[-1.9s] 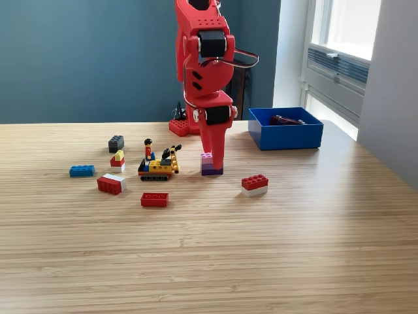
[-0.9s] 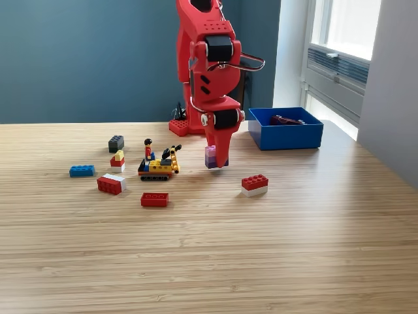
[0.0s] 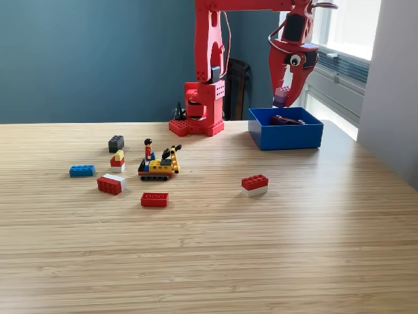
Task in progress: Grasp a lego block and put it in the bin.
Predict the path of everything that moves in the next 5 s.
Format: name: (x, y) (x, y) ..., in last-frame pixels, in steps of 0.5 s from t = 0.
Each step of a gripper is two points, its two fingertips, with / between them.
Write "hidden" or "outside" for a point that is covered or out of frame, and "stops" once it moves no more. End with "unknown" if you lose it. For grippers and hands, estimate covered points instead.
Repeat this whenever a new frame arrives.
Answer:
purple lego stack: (281, 97) (290, 89) (294, 129) stops
gripper: (280, 105)/(284, 107) (287, 97)/(292, 99) (293, 95)/(316, 98) (266, 97)/(280, 99) (237, 113)/(242, 118) (229, 113)/(233, 119) (231, 113)/(236, 119) (229, 113)/(234, 119) (174, 125)/(164, 130) (114, 140)/(91, 144) (115, 146)/(92, 151)

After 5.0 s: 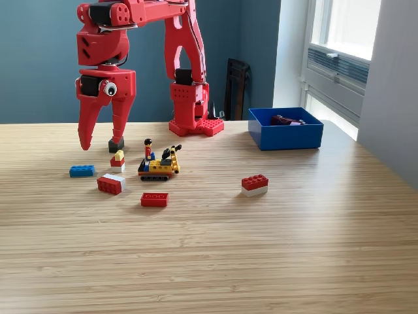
red and white lego block: (112, 184) (112, 184) (112, 184) (114, 180) (121, 166) (128, 152) (165, 141) (246, 126) (298, 100) (305, 82) (327, 109)
gripper: (115, 146)/(92, 151) (115, 163)/(92, 170) (116, 174)/(94, 183) (125, 183)/(110, 191) (125, 183)/(117, 187) (122, 153)/(114, 156) (176, 155)/(172, 159) (255, 149)/(257, 153) (302, 99)/(309, 100) (304, 85)/(311, 85) (302, 85)/(318, 86)

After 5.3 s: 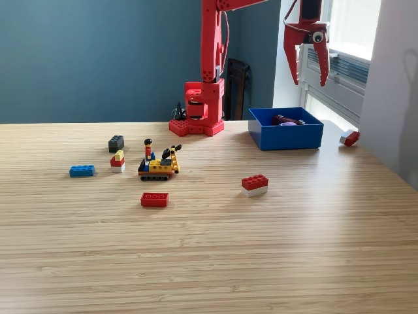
gripper: (300, 87)/(318, 88) (290, 95)/(305, 98) (215, 113)/(213, 120) (184, 120)/(177, 127) (184, 120)/(178, 128) (180, 128)/(173, 135) (149, 132)/(135, 138) (139, 143)/(124, 150) (126, 147)/(109, 153) (125, 157)/(108, 164) (126, 165)/(112, 172)

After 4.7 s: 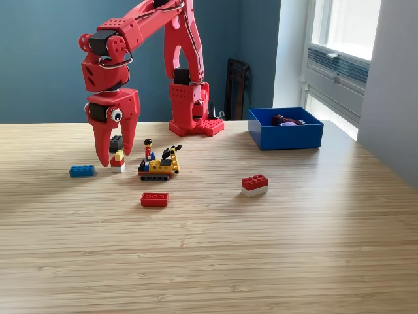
yellow, red and white lego stack: (118, 162) (118, 162) (124, 158) (133, 133) (203, 116) (275, 111) (286, 103) (269, 127) stops
gripper: (126, 159)/(110, 166) (126, 168)/(113, 174) (128, 165)/(123, 167) (129, 138)/(125, 141) (209, 125)/(208, 127) (278, 117)/(281, 119) (285, 103)/(290, 105) (286, 104)/(306, 112) (260, 111)/(274, 118) (174, 95)/(167, 94) (170, 110)/(161, 116)

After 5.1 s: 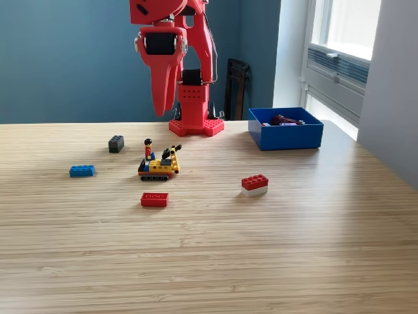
yellow lego excavator: (159, 166) (159, 166) (159, 166) (159, 166) (159, 166) (159, 164) (177, 153) (224, 130) (270, 107) (295, 97) (288, 107)
gripper: (169, 114)/(160, 120) (173, 125)/(169, 140) (166, 134)/(164, 151) (163, 151)/(164, 169) (161, 166)/(162, 183) (156, 171)/(155, 178) (161, 150)/(159, 157) (206, 116)/(207, 121) (279, 110)/(289, 114) (295, 96)/(307, 99) (287, 100)/(301, 104)

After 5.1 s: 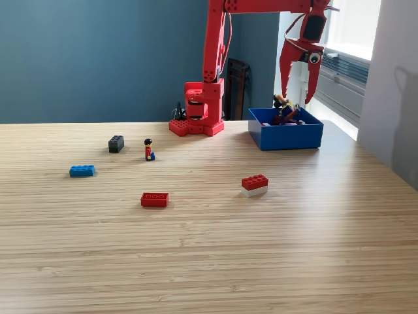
yellow lego excavator: (286, 109) (276, 119) stops
gripper: (287, 100)/(302, 104) (300, 96)/(319, 100) (241, 110)/(247, 115) (217, 118)/(219, 124) (217, 122)/(218, 129) (197, 130)/(190, 137) (136, 141)/(120, 148) (105, 140)/(86, 146) (102, 157)/(71, 160) (98, 158)/(64, 159) (97, 174)/(64, 177)

